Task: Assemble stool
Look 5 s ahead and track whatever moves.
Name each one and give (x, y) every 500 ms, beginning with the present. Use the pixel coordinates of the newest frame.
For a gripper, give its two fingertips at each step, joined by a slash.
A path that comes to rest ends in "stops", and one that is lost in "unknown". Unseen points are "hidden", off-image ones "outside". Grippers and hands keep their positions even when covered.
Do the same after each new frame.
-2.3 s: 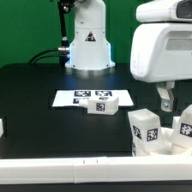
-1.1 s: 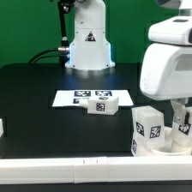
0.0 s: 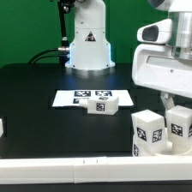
white stool leg: (149, 132) (146, 131) (146, 130) (144, 131) (144, 131) (144, 131) (144, 131) (144, 131) (144, 131) (144, 131) (142, 130)
white stool leg: (180, 128) (179, 128) (180, 128) (175, 127) stops
gripper: (176, 120)/outside (179, 120)/(189, 127) (188, 121)/(186, 127) (190, 119)/(188, 129) (184, 104)/outside (177, 104)/outside (171, 101)/outside (171, 104)/outside (174, 108)/outside (174, 115)/outside (171, 126)/outside

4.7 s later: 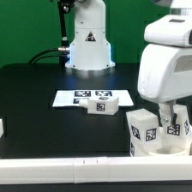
white stool leg: (144, 131) (141, 129) (140, 128) (142, 129) stops
white stool leg: (175, 127) (177, 127) (179, 127) (181, 129) (182, 130) (183, 131) stops
gripper: (172, 123)/outside (173, 125)/(190, 121) (167, 123)/(187, 125) (172, 123)/(190, 128) (183, 122)/outside (185, 123)/(190, 130) (181, 102)/outside (174, 104)/outside (171, 110)/outside (184, 111)/outside (188, 112)/outside

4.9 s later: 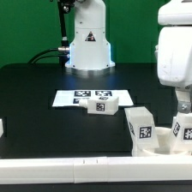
white stool leg: (142, 129) (142, 129) (144, 126) (139, 121) (139, 119) (148, 118) (158, 118) (164, 119) stops
white stool leg: (183, 131) (183, 131) (183, 131) (178, 132) (171, 133) (159, 133) (146, 131) (141, 128) stops
round white stool seat: (163, 145) (163, 145) (162, 144) (158, 142) (160, 143) (163, 145) stops
gripper: (188, 111)/outside (185, 129)/outside (186, 128)/(190, 123) (171, 127)/(186, 124) (164, 127)/(184, 127) (148, 127)/(169, 131) (145, 124)/(157, 132) (143, 121)/(147, 129) (136, 97)/(146, 108) (135, 95)/(146, 105) (129, 83)/(147, 89)

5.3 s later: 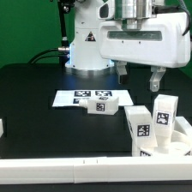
white stool leg: (100, 105) (100, 105) (100, 105) (100, 105) (100, 105) (100, 105) (100, 105) (100, 105) (102, 105) (90, 105) (83, 105)
gripper: (126, 84)/(150, 90) (104, 88)/(132, 90) (101, 91)/(133, 91) (106, 94)/(136, 91) (109, 97)/(128, 90) (108, 97)/(121, 89) (101, 101)/(115, 92) (95, 104)/(108, 95) (94, 104)/(102, 99) (83, 100)/(96, 99) (77, 101)/(90, 101)

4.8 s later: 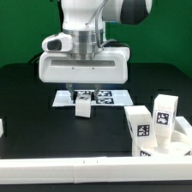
white stool leg: (83, 105) (83, 106) (83, 106) (83, 106) (83, 106) (82, 106) (84, 90) (85, 83) (110, 61) (130, 57) (150, 53)
gripper: (77, 100)/(90, 100) (71, 100)/(96, 100) (70, 94)/(98, 93) (69, 99)/(97, 100) (70, 100)/(96, 103) (71, 102)/(94, 106) (77, 91)/(90, 93) (79, 85)/(94, 85) (101, 60)/(119, 60) (120, 50)/(140, 50) (137, 52)/(158, 52)

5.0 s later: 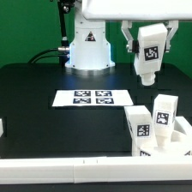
white stool leg: (150, 53) (163, 71) (175, 87) (180, 99) (185, 109) (185, 109) (184, 111) (181, 118) (181, 123) (181, 127) (181, 128)
gripper: (137, 52)/(158, 52) (154, 75)/(173, 77) (167, 85)/(184, 87) (172, 92)/(188, 95) (180, 103)/outside (184, 99)/outside (180, 106)/outside (178, 114)/outside (182, 118)/outside (177, 124)/(190, 125) (177, 126)/(190, 127)

